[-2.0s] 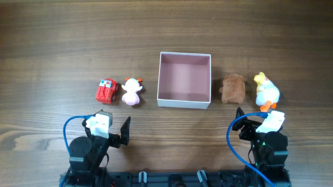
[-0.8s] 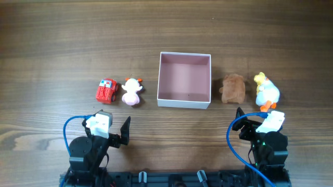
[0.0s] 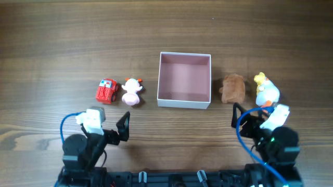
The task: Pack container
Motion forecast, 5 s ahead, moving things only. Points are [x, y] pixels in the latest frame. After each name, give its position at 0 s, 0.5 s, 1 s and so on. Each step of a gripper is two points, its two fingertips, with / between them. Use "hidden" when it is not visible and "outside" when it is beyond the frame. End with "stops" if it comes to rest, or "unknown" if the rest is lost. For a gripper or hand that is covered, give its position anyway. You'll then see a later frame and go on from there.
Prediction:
brown plush animal: [233, 89] [233, 89] [233, 80] [234, 72] [202, 63] [176, 70] [171, 73] stops
white plush duck: [267, 92] [267, 95] [267, 95] [266, 95] [267, 94] [267, 92] [267, 92] [267, 93] [264, 90] [260, 87] [248, 80]
robot's left gripper: [103, 109]/[128, 113] [101, 82]/[127, 79] [102, 89]/[127, 85] stops
robot's right gripper: [236, 104]/[258, 110] [233, 70]/[260, 75] [222, 87]/[243, 91] [237, 82]/[240, 83] [189, 67]/[193, 67] [177, 70]/[183, 70] [163, 75]/[181, 73] [199, 65]/[217, 66] [266, 76]/[289, 93] [266, 93]/[273, 98] [252, 82]/[253, 82]

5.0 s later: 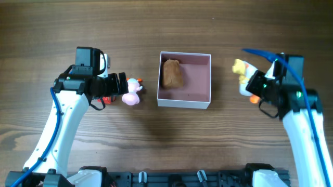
white box with pink interior: [184, 80] [184, 80] [185, 80] [186, 80] [186, 80] [186, 80] [186, 80] [186, 79] [192, 76] [195, 80] [195, 81]
brown plush animal: [172, 74] [172, 74] [172, 74] [173, 74] [173, 74] [173, 74] [173, 74] [174, 73] [179, 73] [182, 74] [182, 75]
white plush duck: [248, 80] [198, 74] [191, 75] [194, 78] [197, 84] [197, 84] [197, 84] [198, 81] [204, 73] [208, 79] [207, 81]
robot's right gripper: [252, 82]/[253, 82] [201, 75]/[202, 75] [193, 77]/[198, 78] [193, 57]/[210, 58] [199, 72]/[202, 72] [192, 70]/[194, 70] [197, 72]/[197, 72] [192, 89]/[193, 89] [199, 80]/[199, 80] [187, 86]/[191, 85] [240, 74]/[259, 85]

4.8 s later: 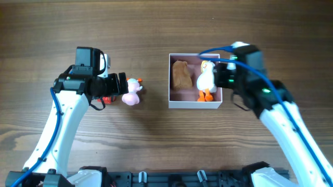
red toy truck: [107, 91] [107, 91] [107, 91] [107, 83] [107, 69] [167, 75] [193, 89] [191, 94] stops
pink toy figure: [132, 92] [132, 92] [132, 92] [132, 92] [132, 92] [132, 92] [132, 92] [132, 92] [135, 88] [140, 82] [145, 76]
robot's left gripper: [102, 89]/[127, 85] [102, 84]/[127, 79] [97, 93]/[117, 92] [102, 100]/[117, 100] [97, 79]/[112, 79] [178, 70]/[187, 82] [177, 83]/[189, 101] [155, 69]/[172, 82] [118, 91]/[137, 92] [124, 95]/[140, 95] [131, 98]/[133, 98]
robot's right gripper: [216, 69]/[228, 71] [247, 75]/[268, 91] stops

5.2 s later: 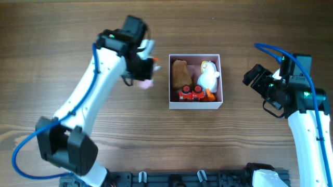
pink toy figure: [147, 73] hidden hidden [196, 70] stops
robot's left gripper: [149, 76]/[149, 76] [200, 70]/[200, 70] [181, 57]/[200, 73] [195, 67]/[195, 67] [181, 58]/[195, 68] [87, 66]/[119, 63] [78, 66]/[110, 62] stops
robot's right gripper: [246, 75]/[267, 92] [246, 75]/[267, 92] [246, 75]/[267, 92] [246, 75]/[267, 92] [246, 75]/[267, 92] [246, 75]/[267, 92] [246, 75]/[267, 92] [251, 75]/[273, 92] [249, 90]/[280, 91] [232, 109]/[259, 102] [228, 110]/[254, 104]

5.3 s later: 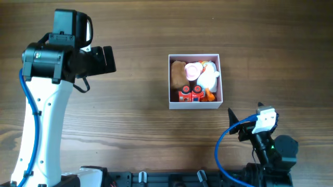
robot's left gripper: [78, 66]/[110, 62] [78, 66]/[110, 62] [78, 66]/[110, 62] [78, 66]/[110, 62] [72, 59]/[106, 55] [82, 95]/[112, 94] [92, 108]/[119, 109] [96, 110]/[122, 111] stops

